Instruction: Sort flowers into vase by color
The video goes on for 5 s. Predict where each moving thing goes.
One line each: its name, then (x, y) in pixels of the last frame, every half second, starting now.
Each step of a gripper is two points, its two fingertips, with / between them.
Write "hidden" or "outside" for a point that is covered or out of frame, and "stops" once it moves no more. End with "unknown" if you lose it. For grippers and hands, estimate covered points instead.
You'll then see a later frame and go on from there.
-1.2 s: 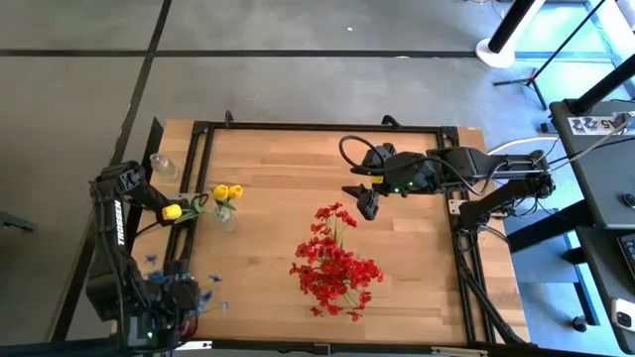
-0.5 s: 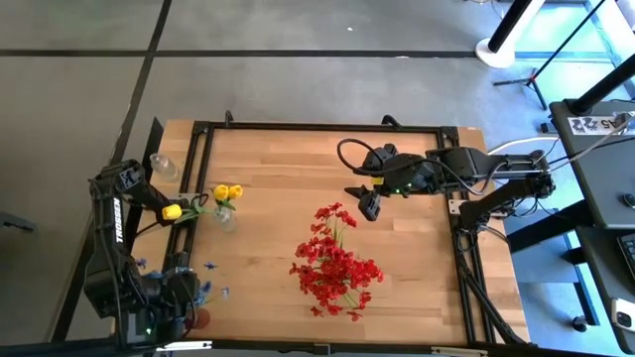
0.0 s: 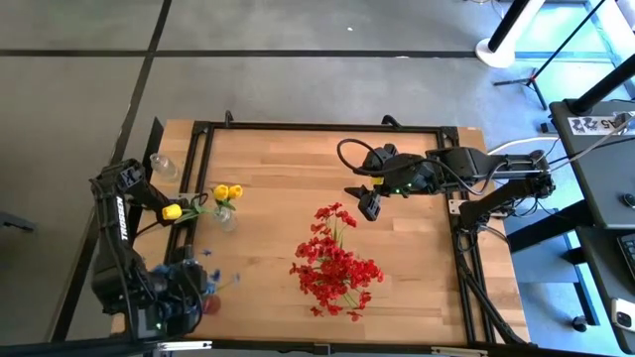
robot's left gripper: (209, 287)/(209, 291) (208, 281)/(208, 297) (231, 248)/(232, 263) (266, 159)/(268, 172) (248, 97)/(252, 109) (220, 66)/(229, 76) (182, 97)/(190, 106) (199, 132)/(204, 142) (217, 135)/(224, 140) (242, 161)/(245, 170) (248, 170)/(250, 180)
robot's right gripper: (345, 189)/(354, 173) (345, 191)/(353, 174) (331, 193)/(336, 175) (358, 170)/(362, 147) (374, 182)/(376, 161) (385, 206)/(387, 189) (398, 220)/(394, 202) (404, 215)/(401, 195) (405, 217)/(401, 198) (401, 213)/(399, 196) (390, 224)/(391, 207)

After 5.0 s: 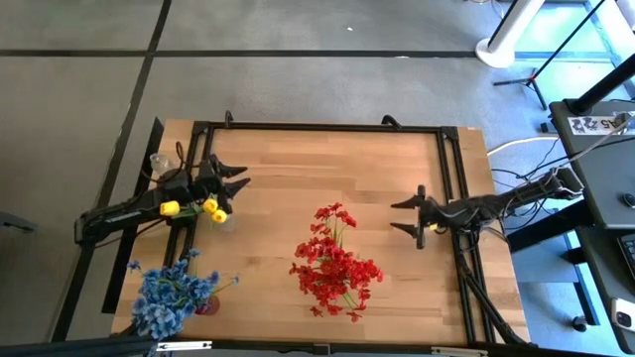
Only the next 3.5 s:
robot's right gripper: (390, 224)/(391, 207) (390, 227)/(391, 210) (391, 226)/(391, 210) (395, 206)/(397, 188) stops

